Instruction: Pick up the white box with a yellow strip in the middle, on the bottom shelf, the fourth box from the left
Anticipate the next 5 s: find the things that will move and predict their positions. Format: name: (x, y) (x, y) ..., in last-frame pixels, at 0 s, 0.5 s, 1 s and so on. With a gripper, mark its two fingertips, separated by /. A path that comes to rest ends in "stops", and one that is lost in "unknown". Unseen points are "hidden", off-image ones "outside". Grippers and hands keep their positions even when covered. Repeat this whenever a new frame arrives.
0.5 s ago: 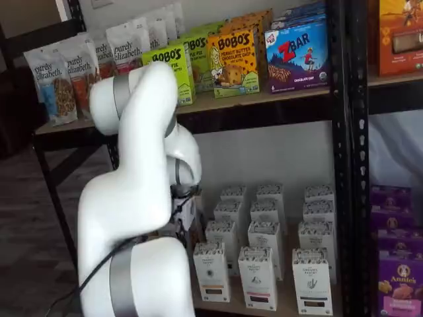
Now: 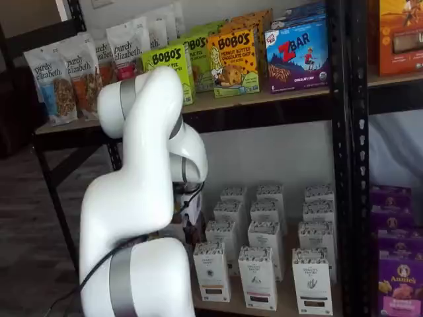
gripper: (190, 236)/(197, 217) (191, 238)/(197, 219) (195, 242)/(201, 223) (201, 245)/(207, 226) (205, 248)/(211, 230) (208, 251)/(213, 233) (207, 254)/(213, 237) (208, 257)/(214, 240) (209, 258)/(214, 243) (209, 257)/(213, 246) (208, 258)/(212, 247)

